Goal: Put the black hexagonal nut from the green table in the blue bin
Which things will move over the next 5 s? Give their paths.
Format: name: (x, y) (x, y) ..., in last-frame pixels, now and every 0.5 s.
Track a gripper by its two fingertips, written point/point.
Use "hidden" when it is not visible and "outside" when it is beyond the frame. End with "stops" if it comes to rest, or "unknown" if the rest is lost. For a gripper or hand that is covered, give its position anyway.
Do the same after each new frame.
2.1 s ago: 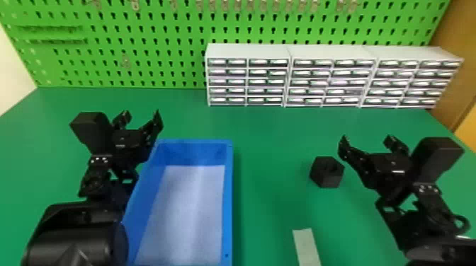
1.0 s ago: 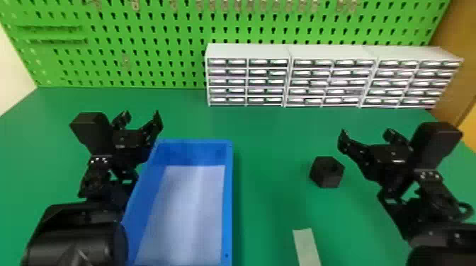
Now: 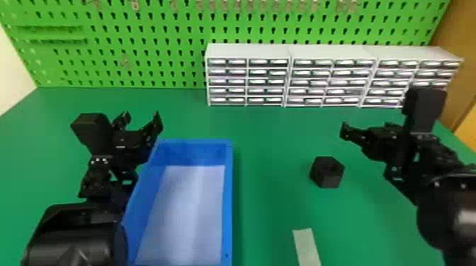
robot's right gripper: (344, 124)/(383, 125) (350, 112)/(390, 113) (350, 111)/(388, 113) (333, 118)/(367, 120) (314, 131)/(345, 132) (303, 143)/(333, 142) (300, 155)/(328, 154) (299, 160)/(327, 159) (296, 166)/(324, 164) (303, 171)/(317, 171) (310, 178)/(318, 178)

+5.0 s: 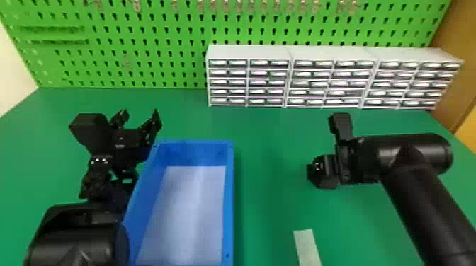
black hexagonal nut: (325, 172) (328, 173) (330, 148) (326, 124) (320, 100) (312, 81) (293, 83) (267, 94) (240, 105) (217, 119) (200, 138)
robot's right gripper: (310, 178)/(318, 178) (313, 172)/(322, 172) (318, 147)/(325, 147) (313, 115)/(320, 115) (305, 94)/(312, 93) (296, 79)/(304, 78) (278, 83)/(286, 81) (250, 92)/(257, 90) (229, 101)/(236, 98) (201, 124)/(208, 120) (185, 145)/(191, 141)

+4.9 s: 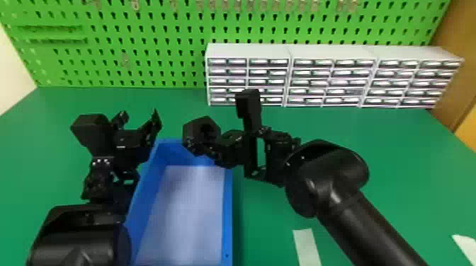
black hexagonal nut: (202, 135) (196, 149) (190, 162) (187, 179) (185, 195) stops
robot's right gripper: (187, 141)/(193, 137) (178, 161)/(185, 158) (173, 173)/(180, 169) (171, 178)/(185, 169) (175, 174)/(200, 159) (192, 150)/(218, 137) (216, 127)/(242, 117) (251, 104)/(278, 98) (292, 89)/(323, 88) (332, 82)/(368, 83) (357, 93)/(399, 93)

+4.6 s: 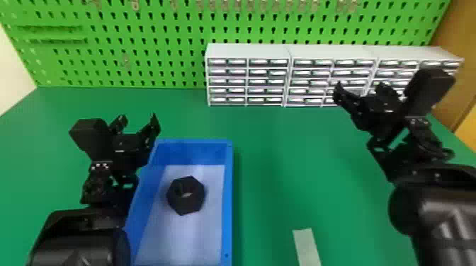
robot's right gripper: (339, 83)/(377, 84) (359, 96)/(403, 97) (358, 121)/(401, 123) (352, 143)/(395, 146) (350, 146)/(393, 149) (348, 144)/(391, 146) stops

